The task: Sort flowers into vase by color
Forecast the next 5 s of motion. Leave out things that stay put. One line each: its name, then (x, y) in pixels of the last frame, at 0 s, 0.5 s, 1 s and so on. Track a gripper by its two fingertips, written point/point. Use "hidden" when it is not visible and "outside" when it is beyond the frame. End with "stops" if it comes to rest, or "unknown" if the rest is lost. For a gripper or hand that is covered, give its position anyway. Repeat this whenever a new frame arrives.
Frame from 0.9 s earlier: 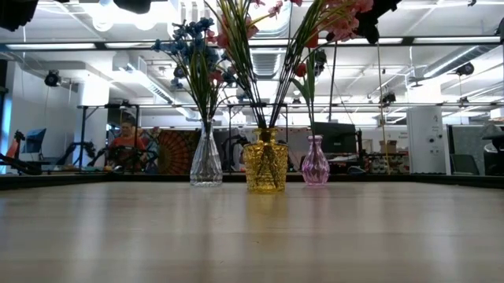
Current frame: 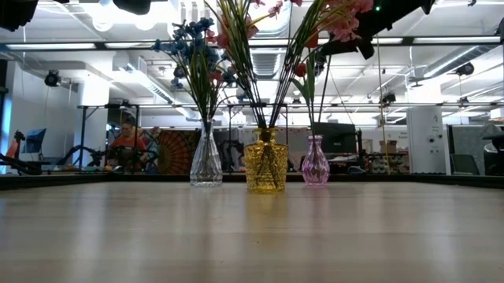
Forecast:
red tulip with green leaves: (329, 66) (328, 70) (327, 73) (327, 73) (327, 74) (324, 105) (328, 108) stops
robot's right gripper: (323, 52)/(323, 52) (323, 55)/(323, 55) (322, 58)/(322, 58) (322, 58)/(322, 58) (322, 58)/(322, 58) (320, 57)/(324, 61) (326, 51)/(331, 57) (335, 24)/(340, 32) outside outside outside

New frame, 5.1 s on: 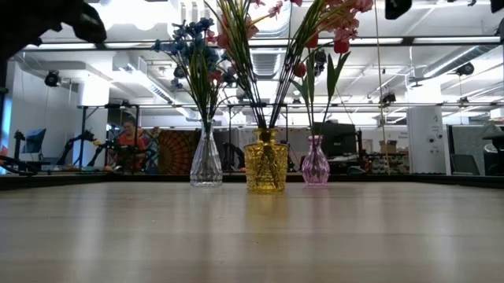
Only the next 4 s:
robot's left gripper: outside outside (93, 3)/(93, 3) (98, 10)/(98, 10) (101, 19)/(101, 19) (103, 28)/(103, 28) (104, 34)/(104, 34) stops
robot's right gripper: outside outside (435, 17)/(413, 24) (429, 29)/(407, 39) stops

